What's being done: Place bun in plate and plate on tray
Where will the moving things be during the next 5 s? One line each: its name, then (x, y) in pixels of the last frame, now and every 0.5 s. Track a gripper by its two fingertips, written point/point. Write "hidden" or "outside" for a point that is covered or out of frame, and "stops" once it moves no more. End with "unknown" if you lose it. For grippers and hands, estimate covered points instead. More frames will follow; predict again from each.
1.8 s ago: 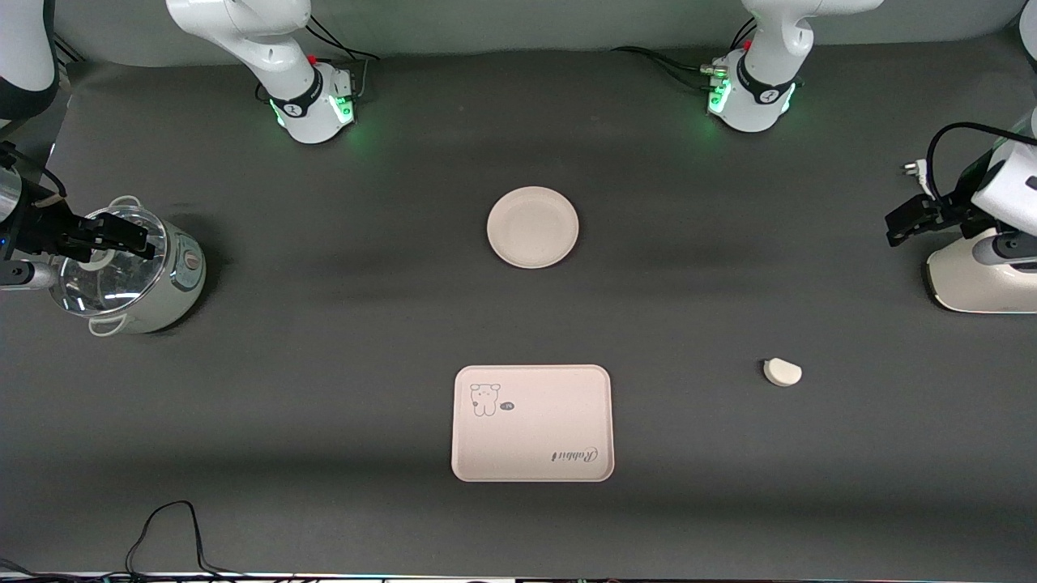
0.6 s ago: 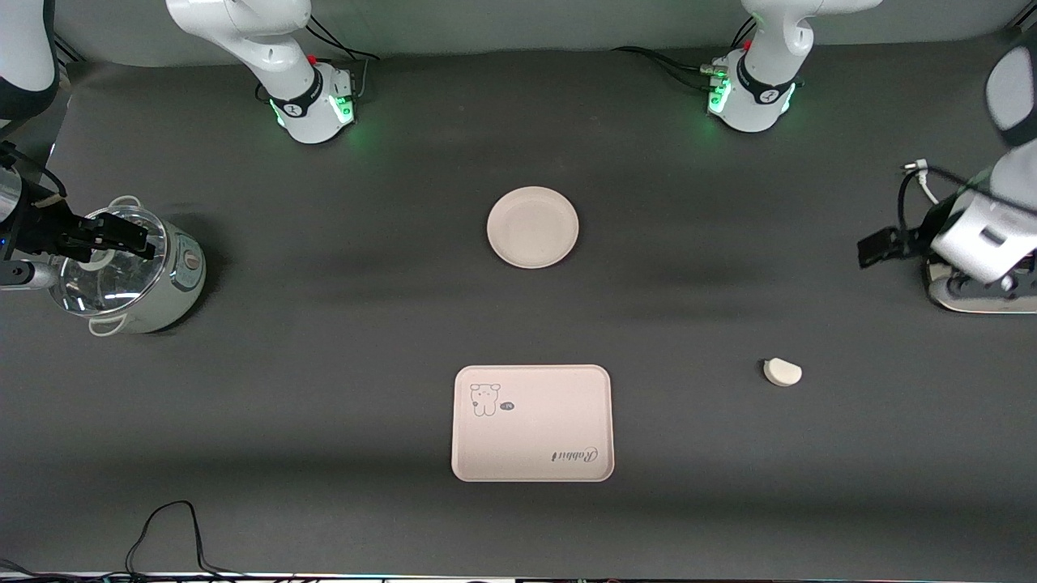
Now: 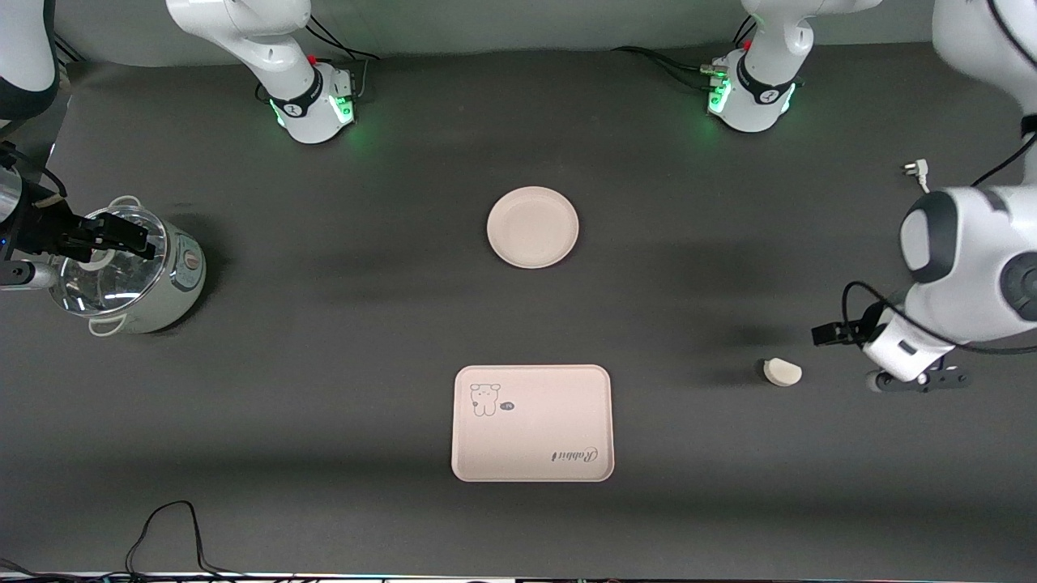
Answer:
small white bun: (783, 372) (783, 372) (786, 370) (810, 345) (835, 320) hidden hidden hidden hidden hidden hidden
robot's left gripper: (819, 341)/(870, 337) (785, 371)/(831, 367) (764, 376)/(805, 370) (771, 374)/(793, 371) (817, 327)/(844, 322) (870, 214)/(902, 209) (714, 204)/(743, 197) (559, 207)/(584, 199) (523, 229)/(543, 222) (518, 229)/(544, 220) (524, 238)/(564, 222)

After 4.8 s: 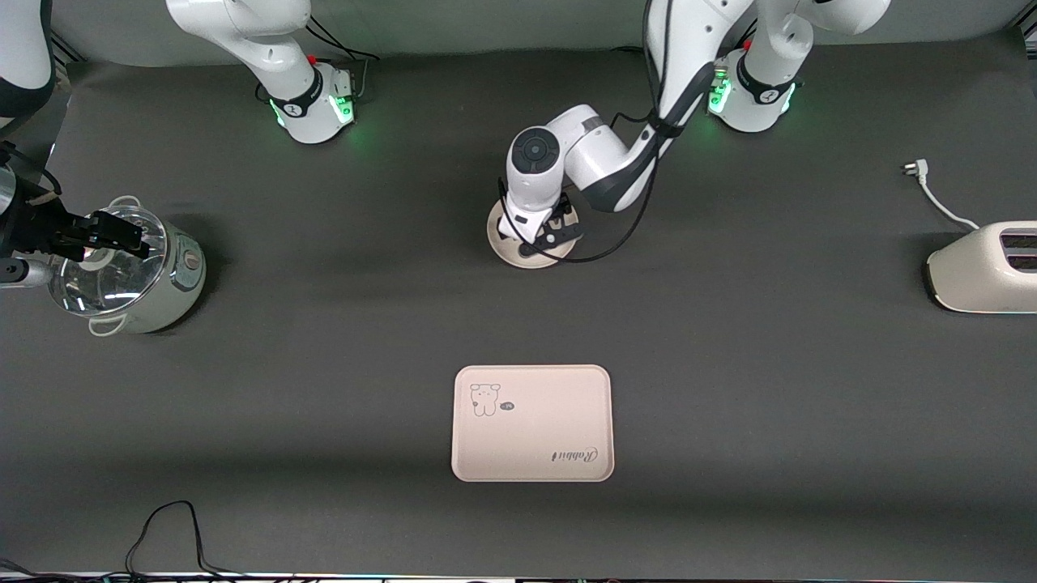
robot's left gripper: (514, 234)/(552, 219) (635, 247)/(685, 227) (834, 238)/(895, 223) (897, 229)/(963, 216) (905, 228)/(971, 214) (899, 228)/(966, 215) (882, 228)/(949, 216) (869, 227)/(935, 215) (879, 227)/(947, 215) (892, 211)/(964, 198) (886, 211)/(959, 199)
robot's right gripper: (86, 256)/(145, 253) (76, 251)/(136, 249) (155, 215)/(212, 212) (340, 156)/(396, 156) (449, 118)/(502, 111) (449, 141)/(500, 135) (457, 183)/(501, 179) (466, 215)/(505, 210) (468, 228)/(506, 224) (473, 229)/(507, 226) (490, 231)/(494, 230)

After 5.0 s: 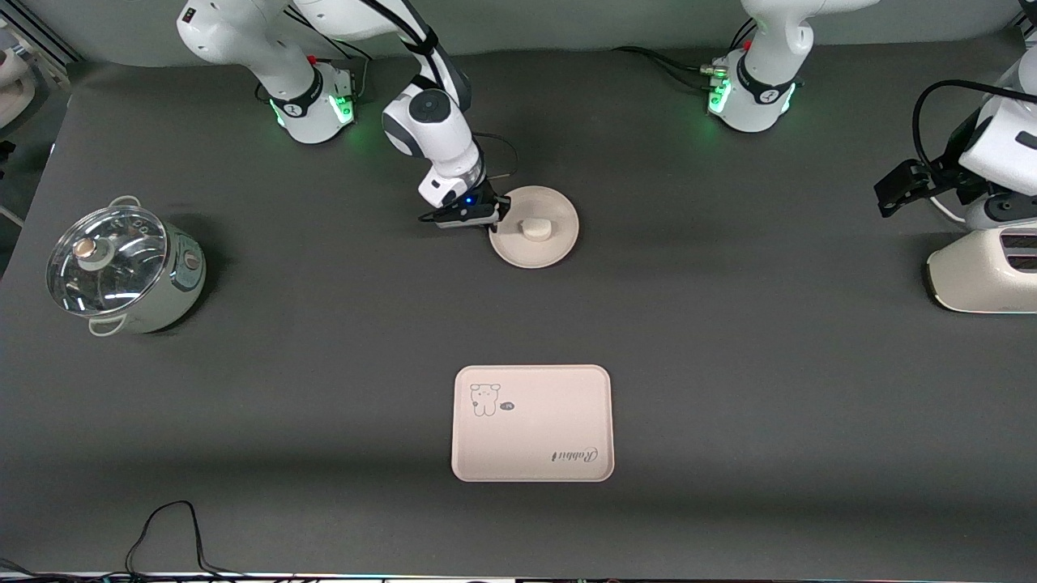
small white bun: (536, 230) (540, 234) (541, 236) (540, 232) (544, 271) (552, 348) (551, 399) (549, 413) stops
round cream plate: (533, 227) (535, 232) (536, 234) (535, 231) (539, 269) (548, 345) (546, 396) (544, 410) stops
robot's left gripper: (886, 211)/(959, 199) (887, 206)/(959, 194) (897, 197)/(971, 183) (893, 201)/(965, 188) (888, 202)/(960, 189) (890, 195)/(962, 182) (899, 186)/(973, 172) (905, 186)/(980, 171) (907, 183)/(983, 169) (920, 179)/(999, 167) (913, 196)/(990, 185)
robot's right gripper: (490, 231)/(494, 230) (492, 231)/(495, 230) (492, 236)/(494, 236) (483, 230)/(485, 230) (489, 243)/(490, 243) (496, 336)/(498, 336) (493, 392)/(495, 393) (494, 401)/(496, 401) (491, 404)/(502, 407) (459, 386)/(499, 395) (345, 338)/(394, 348)

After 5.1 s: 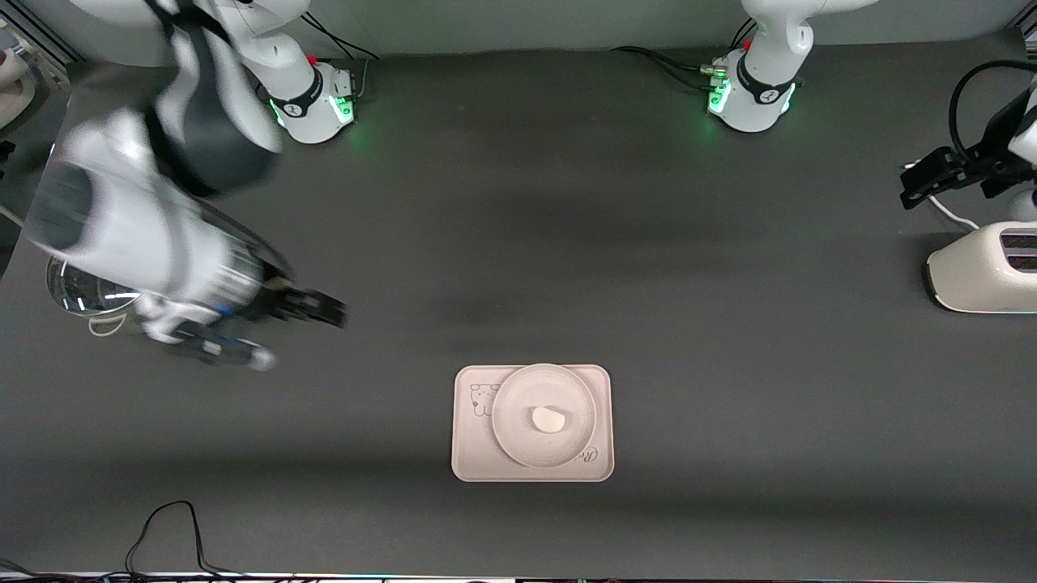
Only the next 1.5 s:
robot's left gripper: (908, 203)/(983, 192) (883, 230)/(952, 222) (895, 231)/(967, 223) (907, 223)/(978, 213)
robot's right gripper: (288, 314)/(339, 321) (126, 255)/(181, 252) (94, 254)/(154, 253) (84, 254)/(145, 253)

